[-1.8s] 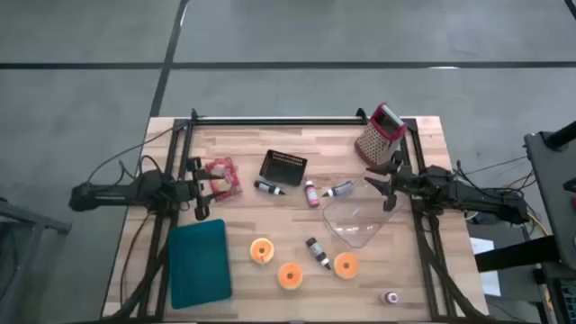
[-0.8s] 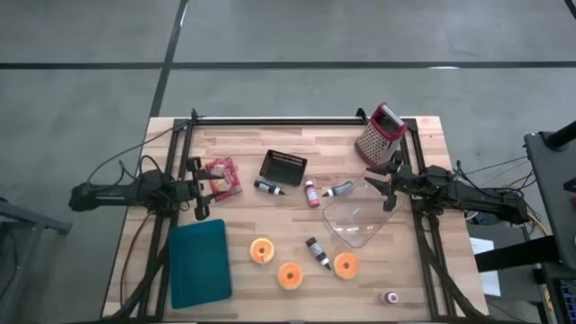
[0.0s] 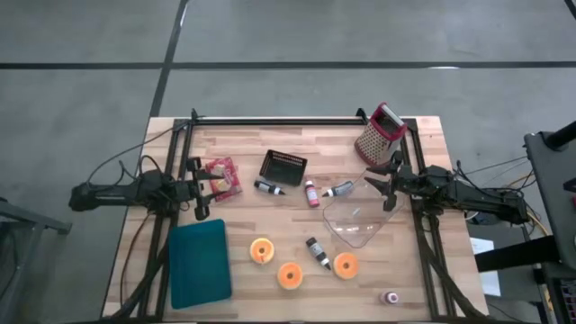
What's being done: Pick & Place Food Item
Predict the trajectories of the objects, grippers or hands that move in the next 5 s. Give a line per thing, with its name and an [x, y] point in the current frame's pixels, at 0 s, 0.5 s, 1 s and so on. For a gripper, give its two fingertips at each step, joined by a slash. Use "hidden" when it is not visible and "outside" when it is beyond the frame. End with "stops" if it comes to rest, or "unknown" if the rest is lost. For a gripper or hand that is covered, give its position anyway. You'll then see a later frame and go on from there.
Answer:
robot's right gripper: [364, 178]/[365, 170] [364, 178]/[365, 170] [364, 178]/[365, 170] [365, 176]/[366, 169] [373, 171]/[373, 163] [360, 179]/[360, 172] [343, 187]/[342, 180] [341, 198]/[344, 193] [349, 199]/[354, 195] [363, 238]/[371, 235] [381, 288]/[391, 287]

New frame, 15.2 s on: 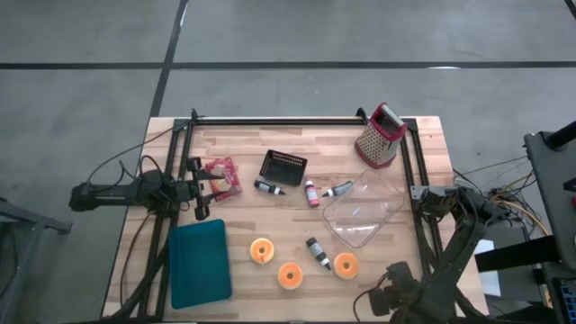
robot's right gripper: [393, 292]/[400, 290] [391, 274]/[398, 271] [388, 250]/[394, 248] [371, 223]/[377, 220] [365, 217]/[372, 213] [361, 227]/[368, 224] [358, 231]/[364, 229] [368, 225]/[375, 223] [379, 215]/[386, 214] [384, 204]/[391, 203] [386, 203]/[394, 203]

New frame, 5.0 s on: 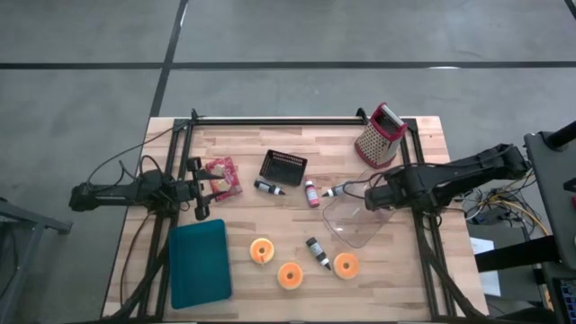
robot's right gripper: [386, 203]/[394, 203] [384, 203]/[392, 203] [383, 203]/[391, 203] [380, 203]/[392, 204] [382, 200]/[393, 200] [360, 188]/[370, 186] [340, 186]/[343, 175] [324, 190]/[324, 179] [325, 191]/[323, 181] [323, 194]/[321, 184] [322, 200]/[320, 190]

